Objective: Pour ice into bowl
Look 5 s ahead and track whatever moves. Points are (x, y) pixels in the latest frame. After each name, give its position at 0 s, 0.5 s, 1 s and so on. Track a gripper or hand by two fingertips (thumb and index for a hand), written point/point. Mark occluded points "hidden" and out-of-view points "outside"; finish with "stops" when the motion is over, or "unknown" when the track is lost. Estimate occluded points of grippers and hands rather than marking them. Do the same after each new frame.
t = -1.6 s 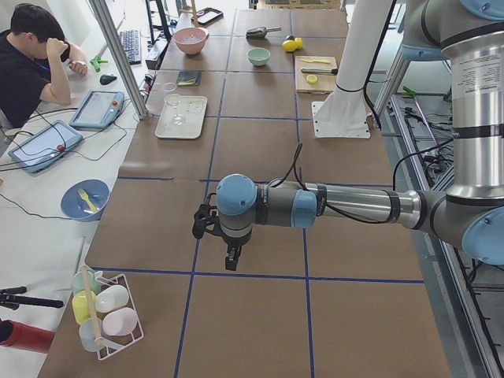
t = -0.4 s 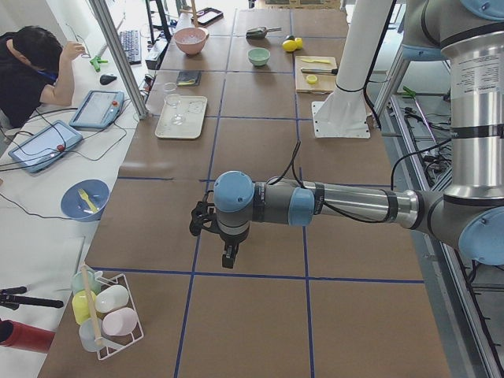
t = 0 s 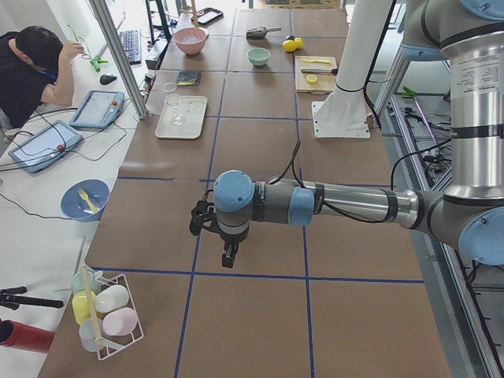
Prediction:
green bowl: (258, 57) (258, 57) (258, 57) (258, 57) (258, 57) (255, 62) (251, 70) (246, 78) (244, 101) (244, 128) (247, 144)
hand on the right: outside outside outside outside (74, 66)/(78, 72) (75, 67)/(81, 71) (76, 68)/(85, 71) (77, 68)/(90, 71) (75, 66)/(84, 69) (72, 63)/(75, 67) outside
robot's right gripper: (244, 5)/outside (241, 14)/(236, 9) (246, 42)/(240, 37) (250, 54)/(245, 47) (252, 54)/(249, 51) (252, 53)/(252, 52) (247, 55)/(247, 55) (242, 72)/(242, 71) (245, 97)/(245, 96) (244, 129)/(244, 128) (246, 136)/(247, 133)

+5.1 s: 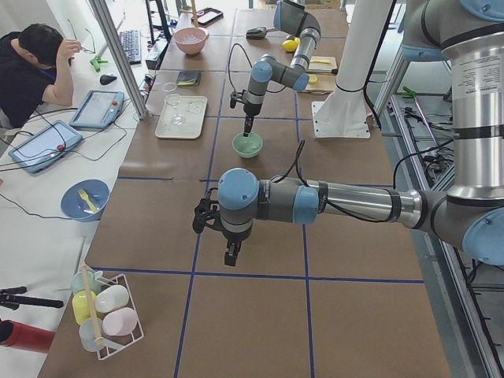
robot's left gripper: (232, 259)/(239, 231) (232, 259)/(239, 231) (226, 253)/(234, 226) (206, 238)/(219, 212) (184, 207)/(203, 185) (200, 199)/(215, 178) (217, 203)/(224, 182) (233, 210)/(237, 190) (241, 221)/(243, 202) stops
robot's right gripper: (246, 137)/(246, 132) (233, 116)/(234, 106) (221, 65)/(219, 58) (222, 23)/(216, 17) (237, 5)/outside (248, 5)/outside (251, 4)/outside stops

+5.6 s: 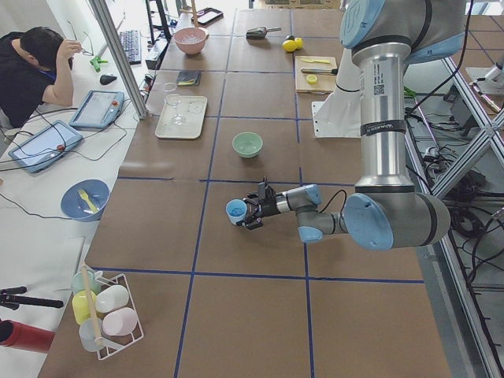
light blue cup: (236, 212) (237, 212) (237, 212) (236, 211) (236, 210) (237, 193) (237, 178) (238, 167) (238, 157) (236, 152) (234, 148)
robot's left gripper: (236, 224)/(237, 205) (234, 225)/(235, 206) (233, 225)/(233, 206) (232, 224)/(232, 208) (231, 220)/(232, 207) (230, 203)/(233, 191) (232, 180)/(238, 171) (231, 169)/(239, 164) (228, 159)/(236, 157) (227, 151)/(235, 154) (224, 144)/(231, 153)

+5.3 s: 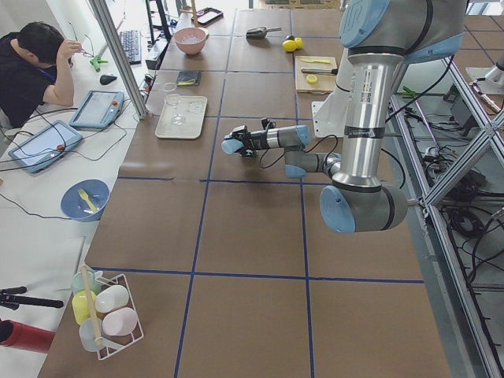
light blue cup: (232, 145) (233, 143) (234, 141) (235, 137) (235, 131) (238, 125) (242, 120) (245, 117) (246, 122) (245, 135) (238, 166)
robot's left gripper: (224, 139)/(230, 151) (226, 136)/(231, 149) (229, 134)/(231, 148) (229, 132)/(231, 147) (229, 128)/(231, 143) (230, 120)/(233, 133) (230, 121)/(237, 125) (235, 121)/(242, 115) (237, 122)/(244, 112) (239, 138)/(246, 126) (235, 171)/(239, 158)

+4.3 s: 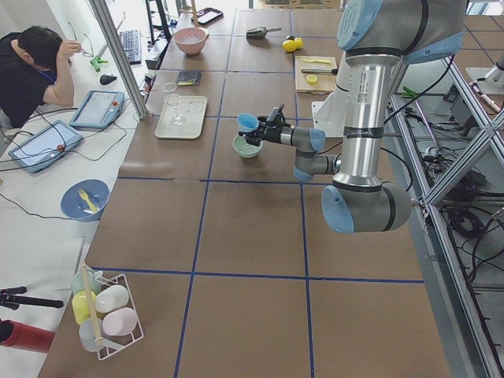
light blue cup: (247, 125) (240, 156) (233, 187) (233, 198) (232, 209) (233, 213) (235, 213) stops
robot's left gripper: (238, 131)/(245, 121) (239, 158)/(244, 145) (227, 197)/(230, 184) (226, 215)/(228, 202) (227, 223)/(229, 210) (229, 224)/(231, 210) (230, 225)/(232, 210) (231, 224)/(235, 205) (233, 215)/(240, 197) (225, 212)/(233, 195) (206, 209)/(220, 195)

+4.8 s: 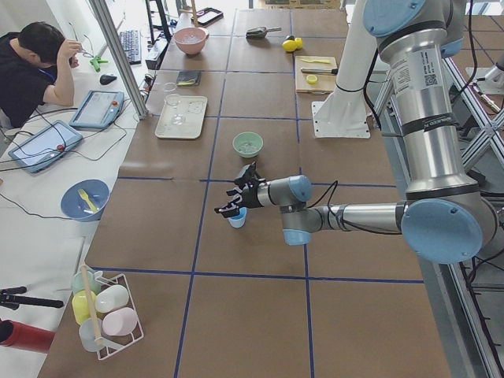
green bowl: (247, 145) (247, 145) (247, 145) (247, 145) (247, 145) (247, 145) (247, 145) (247, 145) (248, 144) (249, 144) (242, 134)
green-handled reacher tool: (99, 58) (99, 58) (99, 58) (99, 58) (99, 58) (99, 57) (97, 55) (96, 52) (95, 51) stops
hand on the left: (76, 52)/(83, 50) (65, 47)/(70, 43) (53, 42)/(57, 37) (44, 38)/(47, 31) (56, 37)/(55, 31) (68, 42)/(69, 38) (81, 51)/(85, 49) (93, 59)/(101, 61) (91, 60)/(100, 61) (85, 60)/(94, 59) (82, 60)/(91, 58)
hand on the right: (72, 61)/(76, 66) (70, 62)/(76, 68) (68, 62)/(75, 69) (67, 62)/(74, 70) (70, 63)/(74, 70) (69, 65)/(73, 72) (65, 68)/(71, 76) (61, 72)/(69, 79) stops
robot's left gripper: (216, 210)/(227, 194) (195, 214)/(212, 203) (174, 244)/(193, 226) (203, 264)/(212, 237) (218, 271)/(225, 243) stops
robot's right gripper: outside outside outside outside (241, 19)/(234, 16) (242, 59)/(237, 55) (239, 101)/(237, 93) (239, 127)/(238, 117) (244, 136)/(243, 127) (247, 137)/(246, 132) (245, 134)/(245, 134)

